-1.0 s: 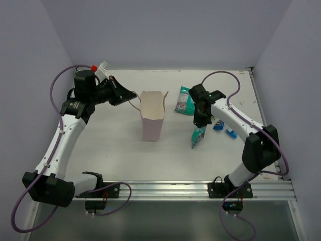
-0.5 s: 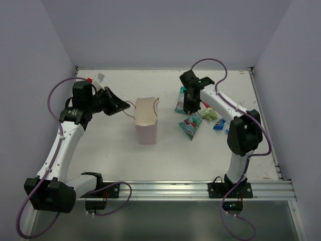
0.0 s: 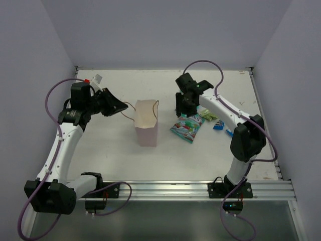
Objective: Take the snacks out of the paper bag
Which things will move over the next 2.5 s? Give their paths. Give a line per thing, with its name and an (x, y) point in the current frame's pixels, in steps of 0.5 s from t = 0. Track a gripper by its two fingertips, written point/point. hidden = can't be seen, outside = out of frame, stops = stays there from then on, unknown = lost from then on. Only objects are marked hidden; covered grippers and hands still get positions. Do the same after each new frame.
robot's left gripper: (126, 107)/(127, 106) (119, 107)/(130, 99) (99, 99)/(113, 89) (94, 115)/(108, 103) (103, 137)/(111, 124) (105, 140)/(111, 128)
robot's right gripper: (179, 116)/(187, 116) (182, 114)/(190, 115) (183, 120)/(201, 121) (195, 133)/(213, 137) (200, 136)/(216, 141) (200, 146)/(211, 155)

